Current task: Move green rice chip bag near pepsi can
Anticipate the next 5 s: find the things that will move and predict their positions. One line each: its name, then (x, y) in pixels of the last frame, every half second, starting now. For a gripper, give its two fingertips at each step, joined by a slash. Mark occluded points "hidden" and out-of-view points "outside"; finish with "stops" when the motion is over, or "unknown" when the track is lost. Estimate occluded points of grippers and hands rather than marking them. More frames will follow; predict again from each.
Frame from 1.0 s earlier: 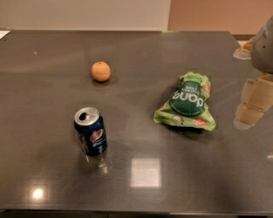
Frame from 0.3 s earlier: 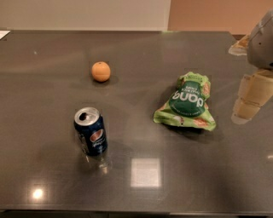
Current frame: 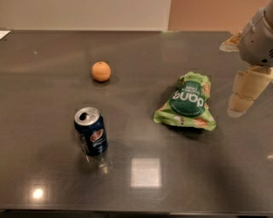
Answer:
green rice chip bag: (187, 103) (187, 103) (187, 103) (187, 103) (187, 103) (186, 104) (184, 106) (182, 105) (178, 105) (171, 110) (162, 120)
robot gripper: (221, 48)/(232, 115) (207, 48)/(228, 111) (194, 52)/(224, 111) (181, 59)/(216, 112) (173, 67)/(212, 115) (170, 79)/(208, 116) (173, 93)/(198, 113) (174, 92)/(191, 109) (172, 91)/(186, 107) (166, 95)/(181, 113) (157, 104)/(174, 124)

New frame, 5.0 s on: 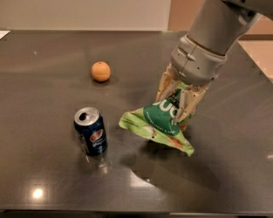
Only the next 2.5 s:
green rice chip bag: (162, 120) (154, 133) (146, 143) (139, 147) (133, 151) (121, 155)
robot gripper: (157, 104)/(174, 124) (147, 116)/(166, 137) (139, 126)/(159, 146) (132, 128)/(152, 148) (126, 131)/(147, 151) (116, 128)/(140, 149)

